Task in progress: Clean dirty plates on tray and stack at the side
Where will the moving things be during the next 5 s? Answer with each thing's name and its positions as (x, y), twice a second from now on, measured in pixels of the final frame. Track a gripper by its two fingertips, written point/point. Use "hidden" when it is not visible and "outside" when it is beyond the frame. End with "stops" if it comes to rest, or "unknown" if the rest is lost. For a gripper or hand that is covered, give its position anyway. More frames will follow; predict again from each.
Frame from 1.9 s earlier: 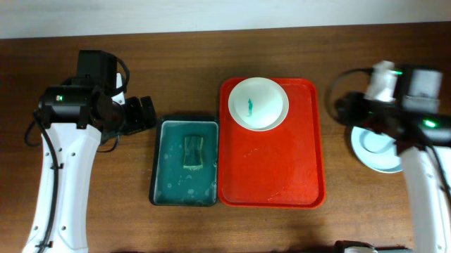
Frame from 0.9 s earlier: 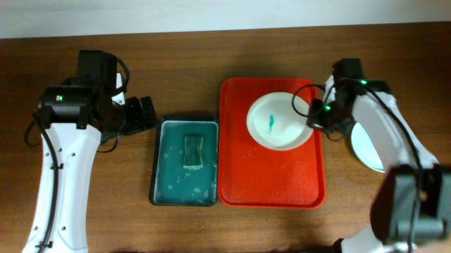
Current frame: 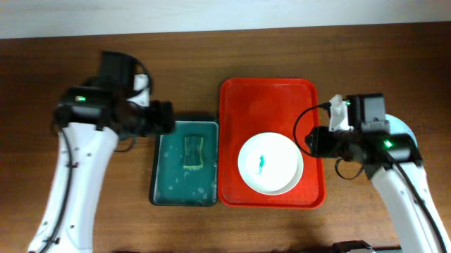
green sponge: (193, 152) (192, 154) (191, 156) (191, 157) (191, 158) (193, 153) (203, 143) (213, 132) (244, 150) (252, 156) (253, 145)
robot's left gripper: (139, 127)/(173, 122) (187, 167)/(194, 167) (181, 152)/(200, 153) (184, 151)/(192, 152) (188, 162)/(190, 162) (190, 152)/(190, 152) (189, 136)/(189, 136) (196, 136)/(196, 136) (258, 145)/(258, 145) (252, 160)/(252, 160) (267, 147)/(267, 147)
robot's right gripper: (306, 140)/(318, 141) (306, 146)/(318, 146) (306, 147)/(318, 147) (306, 148)/(318, 149) (307, 149)/(319, 150) (311, 149)/(324, 151) (299, 155)/(310, 157) (298, 163)/(300, 164) (296, 163)/(297, 163) stops

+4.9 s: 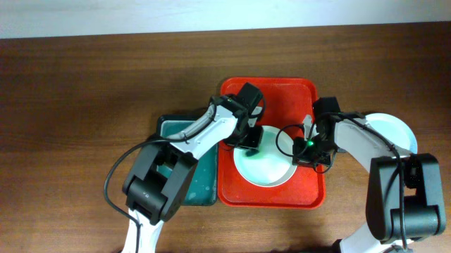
white plate: (265, 156) (265, 156) (265, 158) (265, 158) (265, 158) (265, 158) (266, 162) (249, 156) (211, 138) (196, 128) (195, 127)
green sponge: (250, 144) (266, 148) (245, 150) (254, 163) (241, 148) (208, 139) (193, 149) (193, 148) hidden hidden hidden
robot's left gripper: (254, 146)/(254, 146) (265, 149)/(265, 149) (243, 152)/(243, 152) (269, 170)/(269, 170) (241, 152)/(241, 152) (192, 124)/(192, 124) (184, 148)/(202, 149) (126, 125)/(163, 116) stops
robot's right gripper: (294, 163)/(294, 164) (294, 164)/(294, 164) (294, 164)/(294, 164) (294, 164)/(294, 164) (294, 164)/(294, 164) (294, 164)/(294, 164) (294, 164)/(295, 164) (298, 151)/(298, 151) (236, 137)/(236, 137) (230, 120)/(230, 120) (230, 121)/(231, 121)

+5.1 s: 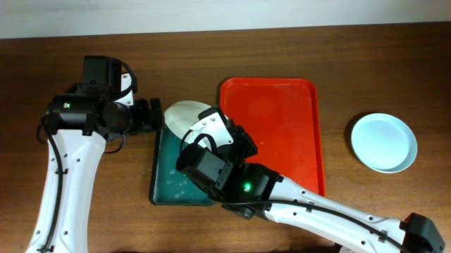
white plate: (195, 126) (197, 128) (198, 129) (214, 122) (286, 88) (340, 117) (383, 140) stops
red tray: (271, 143) (271, 143) (271, 143) (271, 143) (271, 143) (271, 143) (271, 143) (271, 143) (271, 143) (282, 133) (283, 132)
robot's right gripper: (231, 121)/(231, 121) (231, 121)/(231, 121) (231, 121)/(231, 121) (232, 136)/(232, 136) (333, 105)/(333, 105) (409, 156)/(409, 156) (397, 145)/(407, 159) (323, 161)/(338, 164) (320, 185)/(324, 186) (331, 178)/(331, 178) (318, 185)/(324, 187)

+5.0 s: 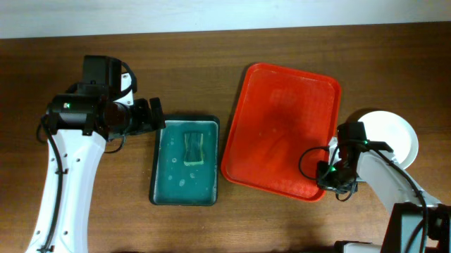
red tray: (283, 132) (283, 132) (283, 132) (283, 132) (283, 132) (283, 132) (281, 133) (279, 135) (276, 137) (272, 136) (270, 135)
robot's right gripper: (318, 185)/(324, 187) (306, 183)/(314, 186) (254, 159)/(277, 167) (251, 184)/(277, 175) (241, 182)/(259, 185) (261, 188)/(270, 202) (270, 192)/(274, 199) (280, 199)/(282, 202) (266, 195)/(275, 204) (256, 197)/(260, 201) (257, 196)/(266, 202)

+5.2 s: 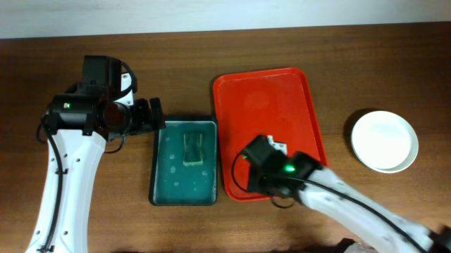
red tray: (270, 135) (270, 135) (271, 135) (272, 135) (274, 138) (278, 142) stops
robot's left gripper: (125, 126)/(162, 117) (125, 126)/(162, 117) (125, 126)/(162, 117) (125, 126)/(162, 117) (125, 126)/(162, 117) (125, 126)/(162, 117) (125, 126)/(162, 117) (125, 126)/(162, 117) (125, 126)/(162, 117) (125, 126)/(162, 117) (126, 96)/(167, 95)
robot's right gripper: (252, 182)/(270, 184) (315, 154)/(336, 158) (324, 168)/(324, 168) (316, 172)/(319, 173) (321, 194)/(322, 194) (310, 169)/(322, 172) (304, 184)/(336, 178) (301, 179)/(336, 158) (292, 165)/(326, 147) stops

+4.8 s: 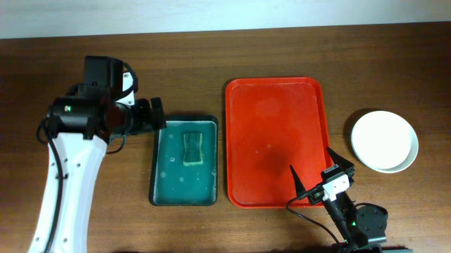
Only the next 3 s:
robot's left gripper: (125, 123)/(163, 115) (117, 136)/(158, 136) (107, 158)/(146, 153) (114, 163)/(150, 158) stops

